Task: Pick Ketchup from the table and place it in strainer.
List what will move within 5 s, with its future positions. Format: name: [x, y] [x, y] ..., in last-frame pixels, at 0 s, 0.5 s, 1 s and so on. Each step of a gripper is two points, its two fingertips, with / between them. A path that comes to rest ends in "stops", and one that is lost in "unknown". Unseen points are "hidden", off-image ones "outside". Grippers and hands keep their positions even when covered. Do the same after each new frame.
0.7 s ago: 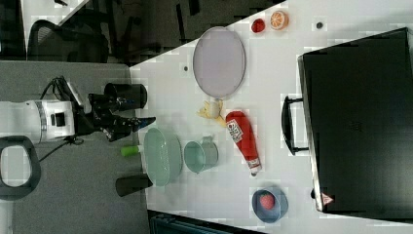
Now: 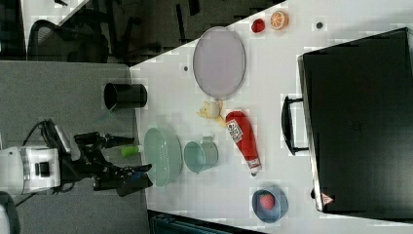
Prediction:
red ketchup bottle: [243, 140] [243, 140] [243, 140] [243, 140] [243, 139] [243, 138] [223, 136] [185, 136] [132, 139] [149, 148] [165, 156]
black two-finger gripper: [152, 167]/[134, 140] [179, 154]/[164, 136] [206, 141]/[195, 132] [232, 130]/[222, 128] [241, 133]/[232, 131] [251, 136]/[242, 133] [235, 135]/[227, 133] [198, 136]/[190, 134] [146, 139]/[138, 138] [157, 150]/[150, 148] [164, 160]/[159, 157]

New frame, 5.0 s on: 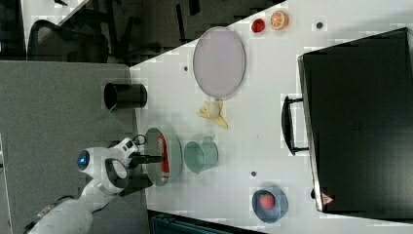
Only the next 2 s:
black two-finger gripper: [166, 160]/[161, 157] [138, 162]/[129, 157] [110, 164]/[97, 156] [123, 154]/[108, 138] [149, 142]/[132, 114]

